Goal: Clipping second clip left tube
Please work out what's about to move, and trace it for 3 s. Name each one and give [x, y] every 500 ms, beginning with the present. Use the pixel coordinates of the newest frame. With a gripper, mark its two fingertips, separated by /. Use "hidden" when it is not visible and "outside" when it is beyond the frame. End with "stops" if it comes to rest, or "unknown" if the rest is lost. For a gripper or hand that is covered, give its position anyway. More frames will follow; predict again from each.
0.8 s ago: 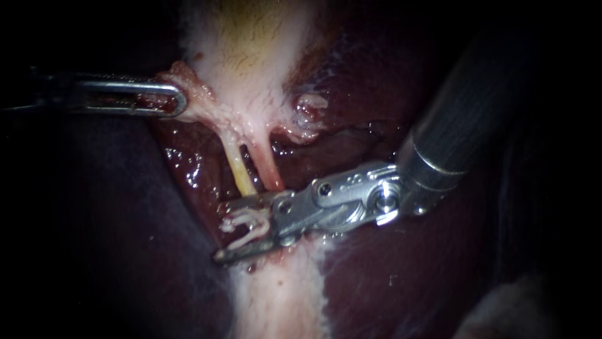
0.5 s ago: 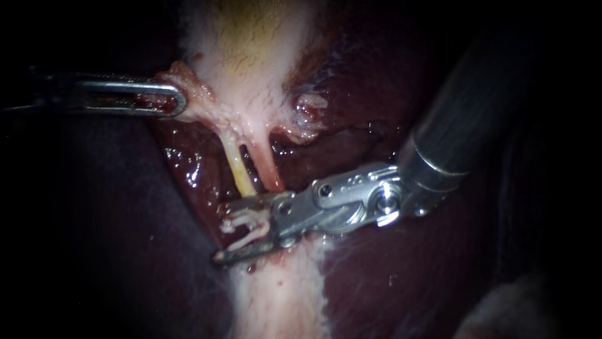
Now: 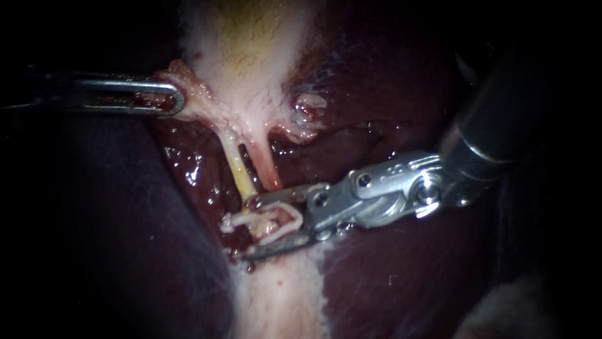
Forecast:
white surgical clip: [268, 222] [261, 217] [254, 212] [246, 207] [241, 233] [236, 251] [233, 240]
yellow tube: [239, 173] [238, 173] [237, 173] [236, 173] [231, 186] [229, 196] [232, 193]
right gripper: [245, 203]/[235, 256] [238, 198]/[228, 249] [230, 192]/[221, 241] [222, 186]/[214, 234] [209, 211]/[206, 262] [199, 232]/[200, 277] [199, 236]/[199, 249]

